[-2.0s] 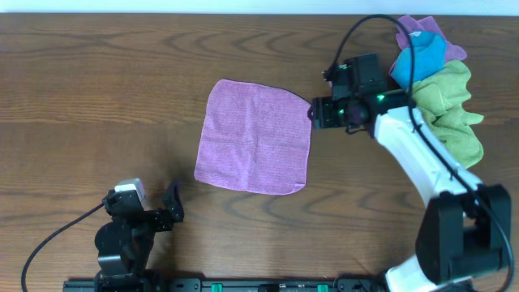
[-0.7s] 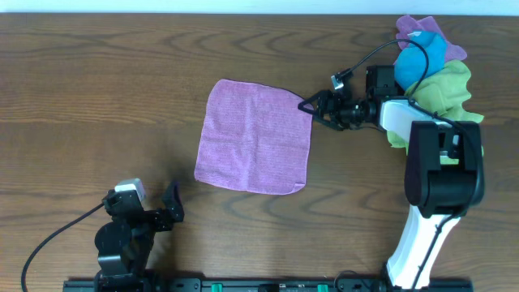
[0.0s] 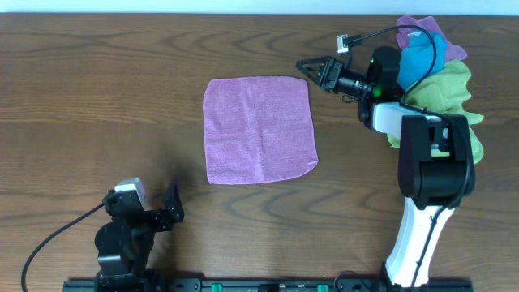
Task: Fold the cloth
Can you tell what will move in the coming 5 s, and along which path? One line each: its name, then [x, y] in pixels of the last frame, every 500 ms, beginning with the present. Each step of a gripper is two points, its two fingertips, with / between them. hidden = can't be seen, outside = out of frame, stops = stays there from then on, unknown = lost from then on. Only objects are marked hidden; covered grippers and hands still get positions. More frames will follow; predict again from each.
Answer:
robot's left gripper: [138, 186]/[175, 182] [138, 186]/[175, 182] [138, 186]/[175, 182] [138, 186]/[175, 182] [138, 186]/[175, 182] [138, 186]/[175, 182] [138, 186]/[175, 182] [137, 186]/[174, 181] [155, 184]/[180, 174] [163, 171]/[179, 160] [198, 166]/[217, 147]
robot's right gripper: [297, 64]/[304, 70] [308, 77]/[315, 91] [309, 76]/[316, 93] [281, 61]/[290, 74] [286, 40]/[291, 45] [343, 25]/[351, 34] [353, 32]/[368, 35] [369, 53]/[388, 50] [348, 157]/[370, 155] [344, 150]/[369, 147] [344, 140]/[366, 139]

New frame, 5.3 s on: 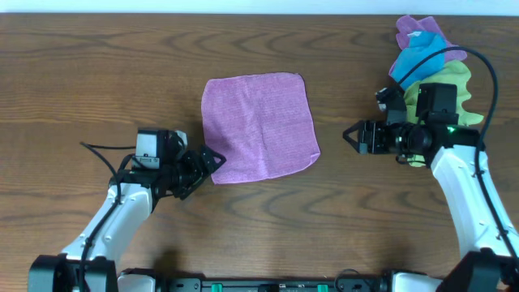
purple square cloth: [259, 127] [259, 127] [259, 127] [259, 127] [259, 127] [259, 124] [259, 120] [256, 107] [254, 93] [253, 86] [251, 89]
robot's left gripper: [203, 179]/[225, 160] [202, 184]/[224, 167] [215, 178]/[228, 168] [221, 175]/[221, 174] [222, 171]/[223, 170] [222, 171]/[223, 170] [221, 161]/[222, 161] [202, 97]/[202, 97] [204, 60]/[205, 60] [203, 86]/[204, 85] [202, 87]/[202, 87]
robot's right gripper: [344, 134]/[365, 134] [341, 128]/[360, 129] [341, 130]/[359, 130] [339, 142]/[355, 145] [316, 152]/[327, 158] [307, 157]/[314, 161] [310, 159]/[310, 159] [303, 91]/[303, 91] [296, 52]/[296, 52] [295, 73]/[295, 73] [295, 74]/[295, 74]

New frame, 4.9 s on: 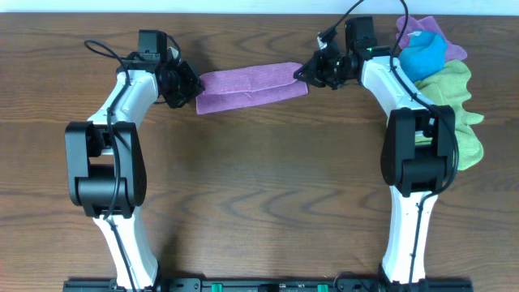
robot's left gripper: [202, 89]/[202, 88] [195, 93]/[196, 92] [192, 70]/[193, 70] [200, 73]/[200, 73] [202, 91]/[202, 91] [202, 89]/[202, 89] [204, 96]/[205, 95] [191, 97]/[209, 81] [202, 71]/[203, 70] [206, 89]/[207, 89] [208, 93]/[208, 93]
robot's right gripper: [295, 75]/[295, 75] [291, 75]/[291, 75] [289, 59]/[289, 59] [290, 55]/[290, 55] [290, 70]/[290, 70] [296, 77]/[296, 77] [298, 81]/[298, 81] [295, 70]/[308, 76] [295, 55]/[295, 55] [292, 72]/[292, 72] [298, 87]/[298, 87]

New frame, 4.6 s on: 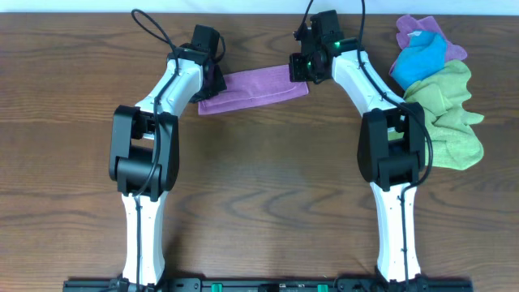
purple square cloth: [253, 89] [251, 93] [246, 101] [242, 107] [241, 108] [241, 108] [241, 108] [257, 104] [282, 98] stops
robot's left gripper: [208, 92]/[208, 92] [208, 93]/[208, 93] [202, 98]/[203, 98] [196, 102]/[196, 102] [194, 105]/[195, 105] [194, 105]/[195, 105] [195, 105]/[195, 105] [197, 97]/[198, 97] [166, 34]/[167, 33] [155, 34]/[156, 34] [155, 36]/[156, 36]
robot's right gripper: [292, 72]/[292, 72] [296, 90]/[296, 90] [288, 113]/[288, 113] [283, 119]/[298, 117] [326, 67]/[348, 70] [292, 106]/[305, 113] [278, 104]/[291, 111] [287, 107]/[287, 107] [347, 80]/[347, 80] [273, 97]/[273, 97] [255, 104]/[268, 98]

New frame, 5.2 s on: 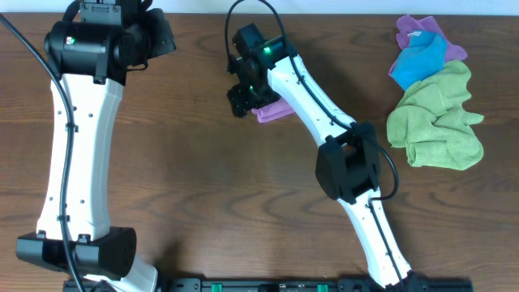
purple square cloth: [278, 97] [278, 97] [278, 97] [278, 97] [277, 97] [273, 101] [239, 71] [130, 43] [99, 28] [106, 46] [110, 57]
robot's left gripper: [155, 36]/[156, 36] [162, 60]/[193, 49] [238, 94]/[261, 79] [244, 101]/[265, 85] [252, 110]/[269, 93] [262, 113]/[266, 109] [229, 71]/[229, 71] [128, 48]/[128, 47] [101, 28]/[101, 28] [110, 60]/[109, 60] [114, 71]/[114, 62]
robot's right gripper: [235, 114]/[256, 105] [285, 81]/[285, 81] [308, 70]/[308, 70] [308, 86]/[308, 86] [301, 88]/[301, 88] [290, 94]/[290, 94] [317, 89]/[317, 89] [309, 85]/[309, 85] [290, 88]/[290, 88] stops

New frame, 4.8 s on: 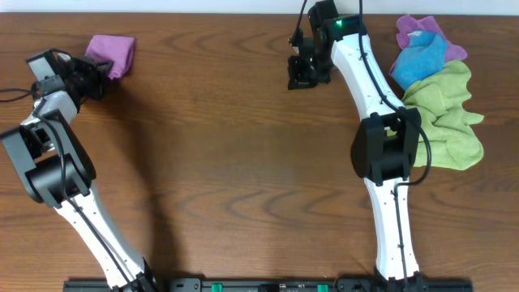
robot's left gripper: [112, 65]/[112, 64] [118, 79]/[116, 50] [109, 86]/[108, 51] [96, 92]/[118, 62] [125, 76]/[162, 64] [129, 130]/[173, 130] [133, 145]/[177, 141] [131, 147]/[175, 143] [148, 148]/[189, 158] [151, 166]/[188, 170] [141, 164]/[180, 166]
robot's right gripper: [290, 87]/[290, 87] [289, 84]/[289, 84] [289, 83]/[289, 83] [287, 67]/[318, 68] [341, 56]/[384, 48] [335, 108]/[385, 86] [350, 167]/[398, 149] stops

